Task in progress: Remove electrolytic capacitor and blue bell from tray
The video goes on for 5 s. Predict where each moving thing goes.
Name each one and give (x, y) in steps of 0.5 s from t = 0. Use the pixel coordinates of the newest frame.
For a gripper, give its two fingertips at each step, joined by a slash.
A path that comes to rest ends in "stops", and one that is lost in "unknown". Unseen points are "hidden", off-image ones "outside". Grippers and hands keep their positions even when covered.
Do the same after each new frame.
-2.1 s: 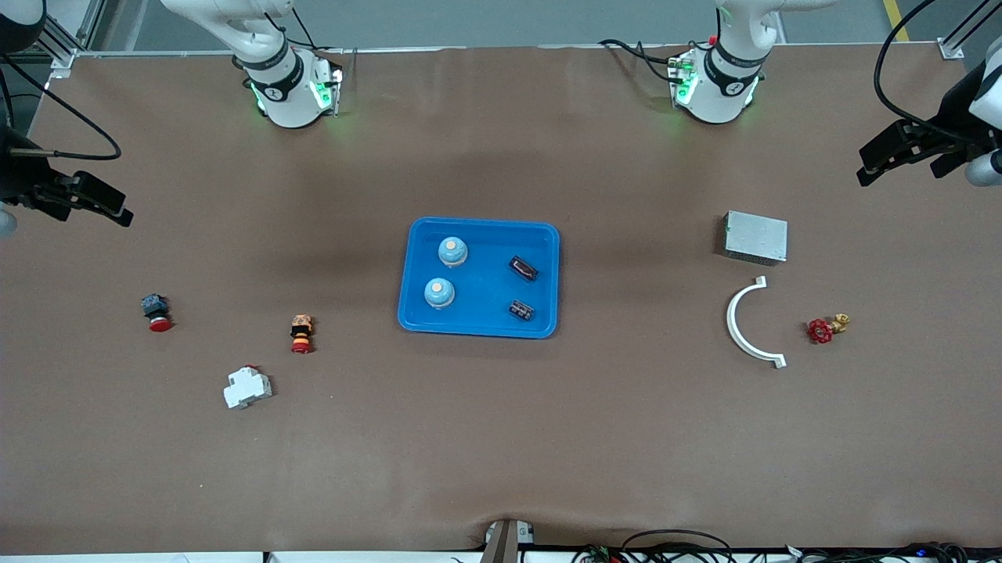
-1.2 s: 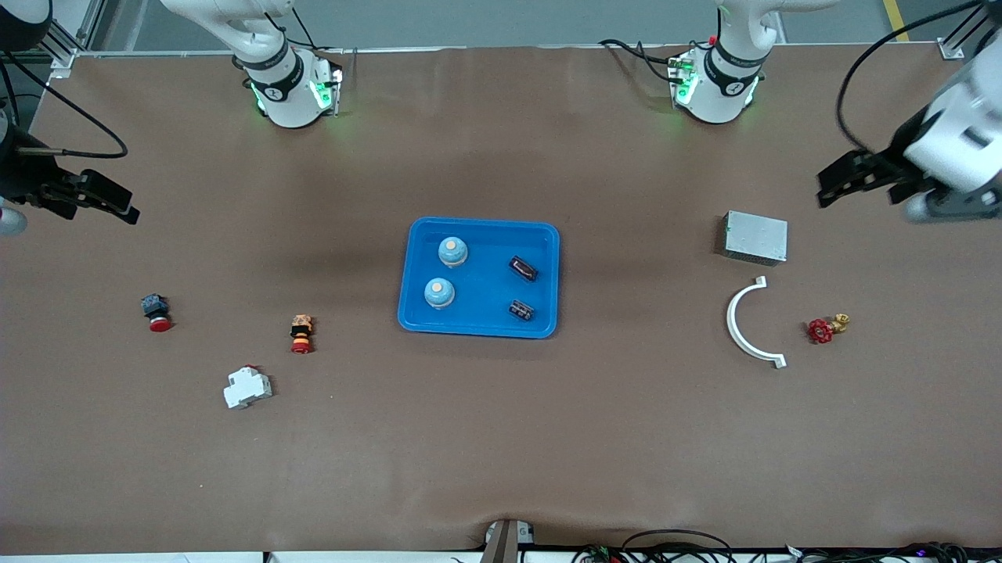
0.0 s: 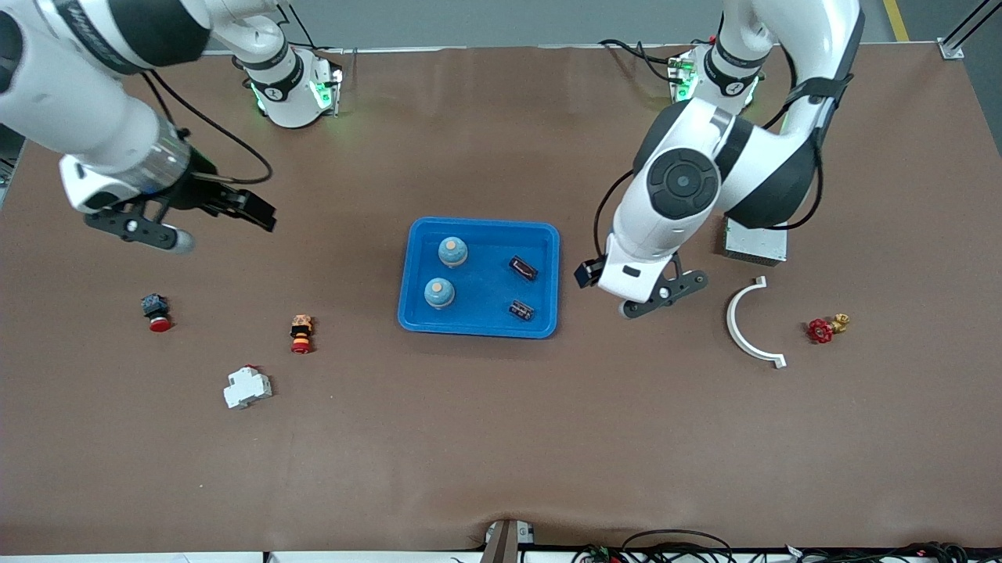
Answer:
dark brown electrolytic capacitor: (523, 269) (523, 269) hidden (523, 269) hidden hidden (532, 291) hidden hidden hidden hidden
robot's left gripper: (591, 282)/(636, 261) (534, 296)/(568, 268) (518, 293)/(540, 268) (525, 281)/(540, 259) (519, 276)/(531, 258) (524, 285)/(532, 274) (568, 306)/(576, 294) (660, 323)/(667, 310) (743, 328)/(751, 315) (786, 331)/(794, 320) (774, 325)/(783, 312)
robot's right gripper: (223, 212)/(274, 226) (314, 238)/(362, 252) (356, 252)/(402, 262) (381, 257)/(427, 265) (404, 284)/(447, 291) (414, 286)/(455, 293) (418, 287)/(458, 293) (418, 289)/(457, 295) (426, 292)/(453, 296) (419, 291)/(447, 295) (304, 288)/(337, 285)

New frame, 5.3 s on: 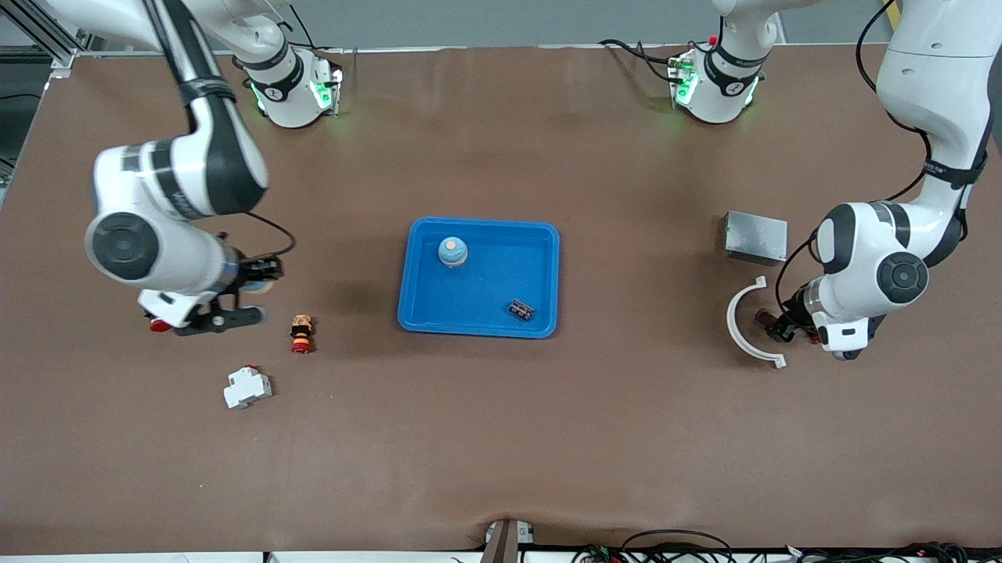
light blue bell: (258, 278) (201, 283) (226, 286) (237, 288) stops
robot's left gripper: (772, 329)/(788, 307) (741, 343)/(767, 312) (670, 344)/(696, 310) (616, 337)/(641, 302) (567, 331)/(591, 297) (529, 326)/(551, 294) (513, 315)/(530, 291) (512, 311)/(522, 297) (509, 317)/(517, 305) (553, 316)/(561, 302) (654, 314)/(664, 301)
robot's right gripper: (237, 280)/(271, 274) (188, 290)/(219, 281) (213, 291)/(240, 283) (224, 292)/(250, 284) (229, 295)/(255, 287) (222, 294)/(256, 284) (213, 280)/(255, 273) (308, 258)/(353, 261) (398, 246)/(440, 255) (422, 247)/(461, 256) (423, 250)/(462, 259)

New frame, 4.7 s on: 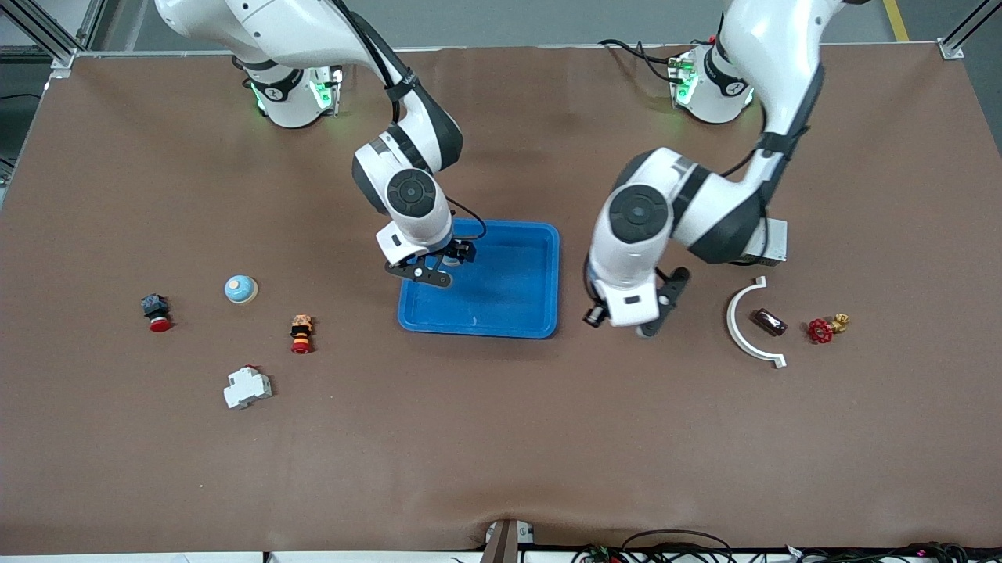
light blue bell: (453, 252) hidden hidden hidden hidden (316, 273) (251, 327) (198, 369) (194, 369) stops
robot's left gripper: (601, 316)/(610, 302) (692, 315)/(701, 302) (684, 319)/(692, 307) (683, 329)/(698, 306) (689, 352)/(714, 318) (727, 354)/(765, 323) (761, 330)/(805, 299) (792, 307)/(839, 277) (844, 260)/(902, 240) (883, 213)/(950, 202) (873, 200)/(941, 192)
robot's right gripper: (422, 248)/(461, 257) (429, 250)/(467, 258) (433, 249)/(470, 257) (440, 251)/(467, 257) (419, 245)/(448, 251) (295, 279)/(332, 278) (195, 342)/(231, 331) (185, 377)/(213, 360) (180, 380)/(207, 363) (179, 381)/(205, 363) (171, 382)/(208, 357)

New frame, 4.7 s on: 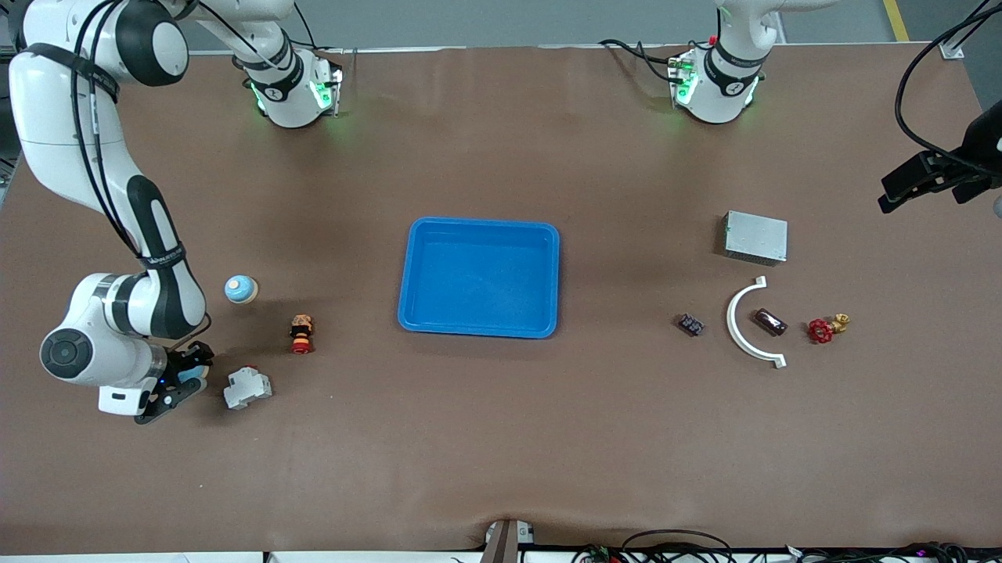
robot's left gripper: (884, 208)/(952, 198) (873, 197)/(941, 189) (873, 197)/(941, 189) (869, 197)/(937, 189) (859, 189)/(927, 183) (856, 186)/(924, 179) (855, 180)/(924, 174) (854, 175)/(923, 168) (854, 175)/(923, 168) (846, 174)/(915, 168) (841, 173)/(909, 168)
robot's right gripper: (177, 382)/(206, 362) (170, 370)/(208, 346) (156, 314)/(204, 299) (162, 246)/(212, 241) (137, 216)/(189, 213) (62, 216)/(124, 214) (74, 224)/(134, 223) (74, 222)/(133, 222) (77, 227)/(134, 228) (68, 229)/(126, 230) (59, 230)/(119, 230)

